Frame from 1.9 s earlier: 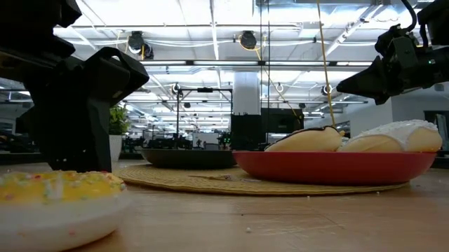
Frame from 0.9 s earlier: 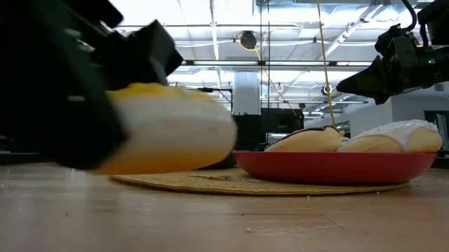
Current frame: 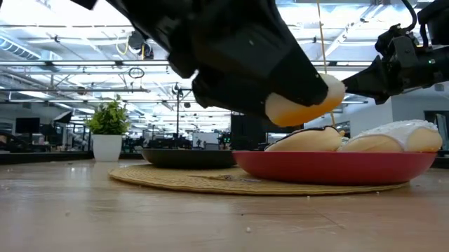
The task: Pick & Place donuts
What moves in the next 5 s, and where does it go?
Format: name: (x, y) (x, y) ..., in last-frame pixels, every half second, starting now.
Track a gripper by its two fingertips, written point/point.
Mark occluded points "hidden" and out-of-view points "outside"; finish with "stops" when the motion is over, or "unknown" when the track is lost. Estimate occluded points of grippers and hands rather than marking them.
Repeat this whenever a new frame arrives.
yellow frosted donut with sprinkles: (305, 100) (314, 105) (292, 88) (269, 72) (196, 71) (166, 101) (163, 137) (162, 149) (168, 146) (168, 146) hidden
robot's left gripper: (297, 113)/(318, 94) (305, 114)/(327, 100) (324, 83)/(344, 69) (296, 87)/(311, 79) (197, 71)/(202, 69) (162, 94)/(169, 96) (161, 139)/(169, 141) (160, 152)/(169, 155) (167, 150)/(176, 151) (166, 151)/(174, 153) (163, 153)/(177, 153)

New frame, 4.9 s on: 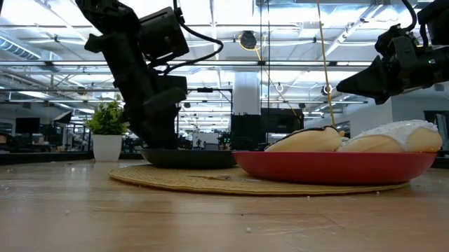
robot's left gripper: (164, 153)/(176, 153) (168, 147)/(181, 150) (194, 109)/(206, 103) (198, 23)/(203, 2) outside (116, 10)/outside (111, 45)/(93, 16) (113, 59)/(95, 33) (116, 74)/(99, 53) (116, 82)/(100, 64) (116, 82)/(100, 64)

